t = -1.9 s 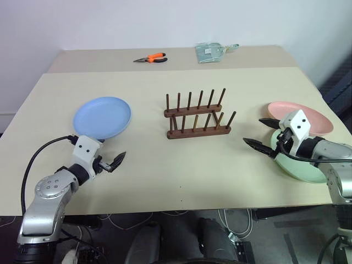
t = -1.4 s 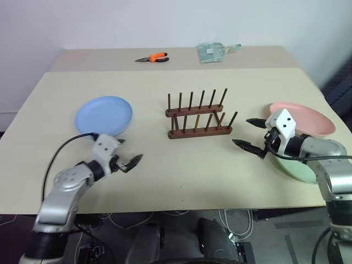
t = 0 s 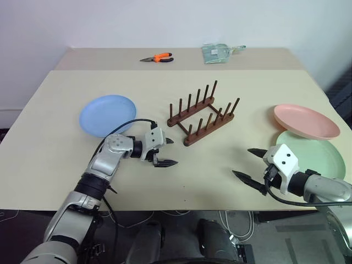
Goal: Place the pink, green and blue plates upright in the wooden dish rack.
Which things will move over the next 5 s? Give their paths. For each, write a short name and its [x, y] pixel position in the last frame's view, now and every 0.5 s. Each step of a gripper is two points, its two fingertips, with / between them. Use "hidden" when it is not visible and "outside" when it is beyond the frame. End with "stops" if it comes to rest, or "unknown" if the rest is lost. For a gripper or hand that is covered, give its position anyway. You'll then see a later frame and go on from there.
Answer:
wooden dish rack: [202, 116] [201, 111] [208, 129] [209, 134] [212, 130] [211, 121] stops
pink plate: [306, 121] [306, 121] [306, 121] [306, 121] [306, 121] [306, 121] [304, 120] [301, 110] [279, 93] [254, 94] [248, 97]
left gripper: [174, 142]/[178, 162] [181, 134]/[190, 145] [183, 143]/[188, 153] [173, 147]/[177, 158] [180, 145]/[184, 150] [174, 138]/[178, 140] [193, 149]/[195, 151] [197, 149]/[198, 151] [191, 146]/[193, 148] stops
right gripper: [247, 150]/[232, 170] [244, 150]/[229, 170] [246, 151]/[231, 172] [246, 159]/[234, 176] [239, 149]/[234, 156] [242, 137]/[235, 146] [294, 123]/[292, 129] [300, 124]/[299, 128] [277, 104]/[275, 108] [251, 89]/[248, 91] [264, 129]/[259, 132]

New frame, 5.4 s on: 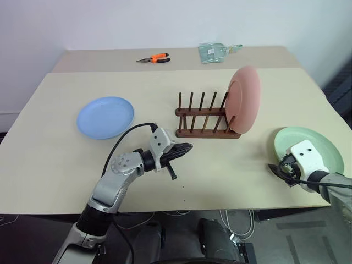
green plate: [310, 155] [327, 68] [297, 42] [240, 81] [219, 97] [220, 100] [218, 99] [215, 99] [213, 99] stops
blue plate: [107, 117] [107, 117] [107, 117] [107, 117] [107, 117] [107, 117] [131, 94] [155, 79] [155, 65] [167, 66] [181, 86]
left gripper: [191, 144]/[193, 146] [186, 140]/[187, 143] [178, 136]/[180, 139] [175, 134]/[178, 138] [137, 129]/[140, 134] [76, 122]/[78, 127] [105, 97]/[106, 102] [124, 77]/[126, 81] [79, 76]/[92, 73] [106, 111]/[122, 114] [151, 137]/[163, 148]
right gripper: [275, 160]/[268, 164] [306, 77]/[301, 80] [297, 14]/[293, 15] [243, 48]/[240, 50] [207, 69]/[199, 82] [183, 80]/[168, 113] [168, 92]/[159, 126] [161, 104]/[158, 125] [154, 100]/[151, 105] [165, 79]/[161, 81] [177, 70]/[174, 71]

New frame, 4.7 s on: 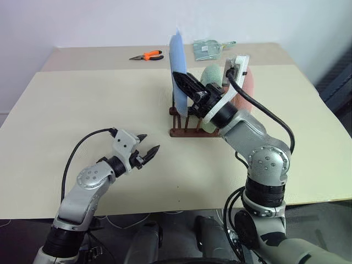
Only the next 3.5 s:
pink plate: [237, 98] [237, 98] [240, 100] [242, 101] [244, 101] [245, 102] [243, 103] [241, 103]
green plate: [211, 98] [211, 98] [213, 100] [216, 100] [217, 100] [217, 101] [215, 101] [213, 102]
blue plate: [178, 74] [183, 94] [190, 97] [200, 100] [201, 100] [198, 100] [192, 100] [186, 99]
left gripper: [147, 135]/[160, 145] [153, 139]/[166, 150] [147, 138]/[159, 148] [135, 136]/[147, 144] [138, 140]/[151, 149] [160, 140]/[172, 153] [169, 142]/[181, 155] [177, 144]/[189, 158]
right gripper: [175, 71]/[172, 72] [178, 69]/[175, 70] [233, 47]/[219, 58] [267, 108]/[257, 115] [219, 130]/[219, 134] [205, 128]/[205, 131] [197, 124]/[197, 127] [189, 121]/[188, 124]

